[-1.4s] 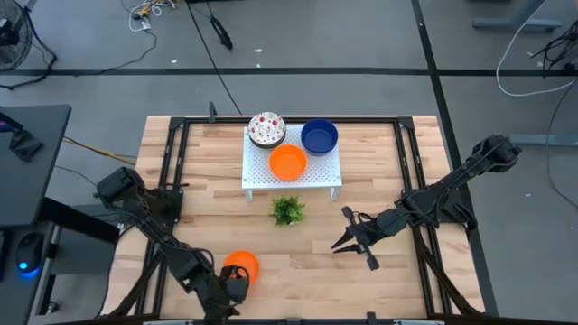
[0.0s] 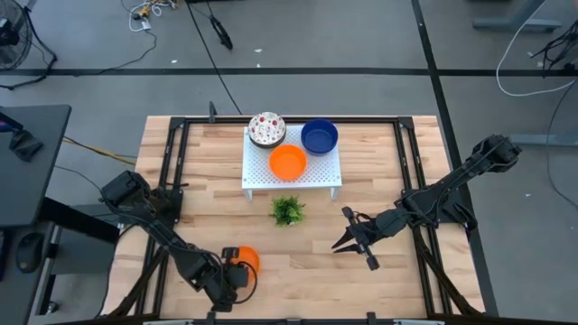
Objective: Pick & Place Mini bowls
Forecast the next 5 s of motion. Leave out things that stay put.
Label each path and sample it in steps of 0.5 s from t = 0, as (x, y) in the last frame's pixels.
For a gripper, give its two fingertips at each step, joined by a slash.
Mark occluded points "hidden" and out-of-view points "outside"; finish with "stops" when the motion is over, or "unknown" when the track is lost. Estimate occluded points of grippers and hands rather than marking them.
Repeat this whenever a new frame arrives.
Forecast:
orange mini bowl: (242, 263) (250, 265) (291, 185) (289, 153) (288, 160) stops
robot's left gripper: (241, 280)/(240, 286) (245, 286)/(245, 286) (289, 205)/(289, 205) (293, 172)/(293, 172) (289, 176)/(289, 177) (291, 172)/(291, 180) (276, 185)/(276, 192) (246, 192)/(246, 193) (228, 181)/(228, 182) (210, 177)/(210, 177) (222, 185)/(222, 185)
robot's right gripper: (334, 252)/(332, 249) (334, 252)/(332, 249) (336, 254)/(334, 251) (340, 260)/(338, 257) (340, 260)/(338, 257) (340, 260)/(338, 257) (342, 259)/(340, 255) (339, 234)/(337, 230) (362, 194)/(361, 191) (369, 196)/(367, 193) (367, 202)/(366, 199)

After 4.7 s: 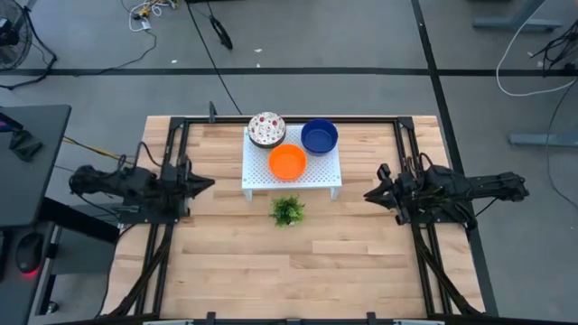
robot's left gripper: (215, 181)/(215, 182) (224, 187)/(224, 187) (226, 188)/(226, 188) (226, 188)/(226, 188) (226, 188)/(226, 188) (226, 188)/(226, 188) (226, 188)/(226, 188) (226, 188)/(226, 188) (226, 194)/(226, 194) stops

